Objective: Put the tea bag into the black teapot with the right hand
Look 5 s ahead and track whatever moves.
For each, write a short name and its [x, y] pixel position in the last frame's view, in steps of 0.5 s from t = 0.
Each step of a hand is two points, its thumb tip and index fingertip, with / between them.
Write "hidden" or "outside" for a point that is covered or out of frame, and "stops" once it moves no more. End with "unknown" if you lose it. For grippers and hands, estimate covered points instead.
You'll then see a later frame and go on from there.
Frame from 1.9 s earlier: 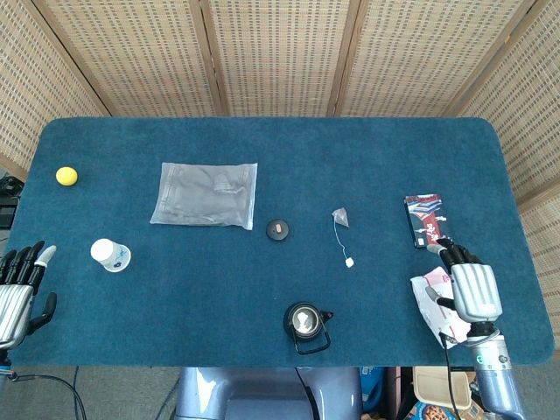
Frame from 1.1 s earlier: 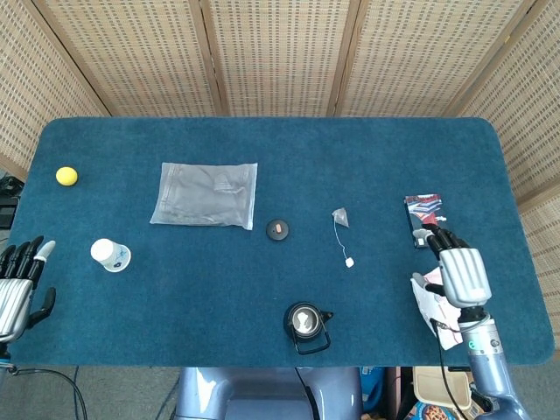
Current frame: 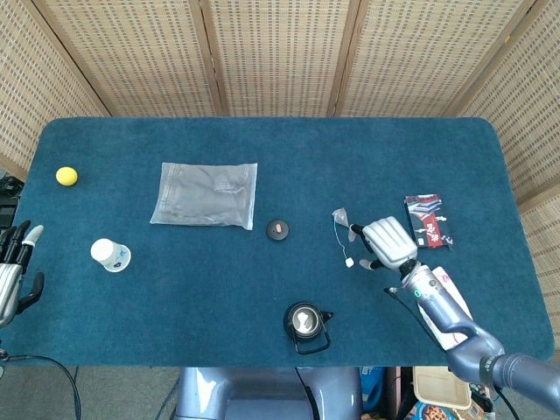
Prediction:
left robot hand: [40, 274]/[41, 227] [39, 274]/[40, 228] [37, 276]/[38, 230] [36, 277]/[37, 230] [34, 278]/[35, 231] [32, 279]/[32, 233] [29, 281]/[29, 234] stops
right robot hand: [361, 262]/[351, 239] [352, 265]/[347, 254] [352, 267]/[348, 260] [356, 268]/[352, 258] [356, 267]/[352, 258] [354, 265]/[350, 257] [351, 264]/[347, 257] [347, 262]/[344, 257] [344, 261]/[342, 257] [343, 260]/[341, 256] [344, 256]/[343, 253]

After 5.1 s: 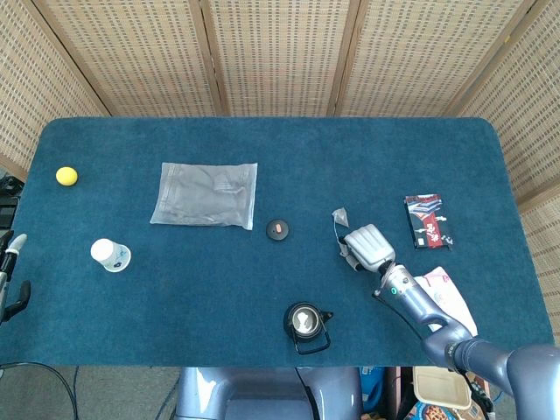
pyramid tea bag: [340, 217] [340, 217] [338, 227] [322, 280] [322, 265] [306, 312] [311, 304] [306, 319] [317, 309] [316, 310] [313, 313]
right robot hand: [345, 255]/[343, 252] [347, 250]/[345, 248] [343, 249]/[342, 246] [336, 258]/[334, 255] [333, 270]/[332, 265] [332, 283]/[329, 279] [330, 299]/[327, 295] [327, 308]/[324, 304] [325, 314]/[322, 310] [324, 317]/[321, 313] [323, 321]/[319, 317]

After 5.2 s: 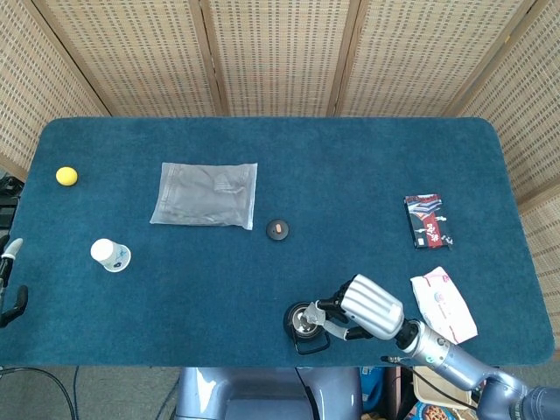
right robot hand: [322, 323]/[318, 318] [329, 312]/[326, 308] [343, 289]/[333, 283] [351, 288]/[328, 266] [345, 300]/[328, 297] [342, 310]/[329, 313] [338, 316]/[326, 318] [333, 318]/[320, 318] [328, 317]/[314, 317] [323, 318]/[310, 317] [321, 319]/[309, 319]

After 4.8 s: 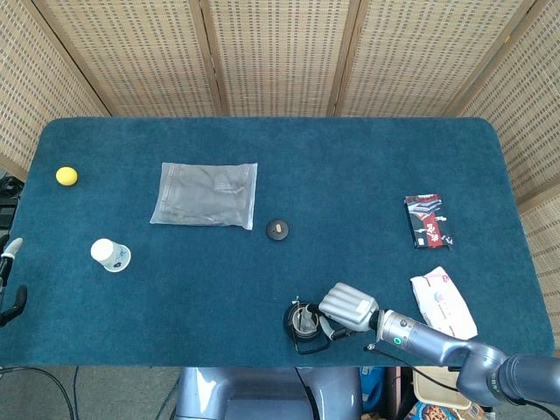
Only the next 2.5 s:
right robot hand: [321, 318]/[308, 318] [322, 320]/[310, 320] [326, 312]/[311, 310] [351, 279]/[341, 260] [389, 264]/[386, 233] [409, 266]/[412, 226]

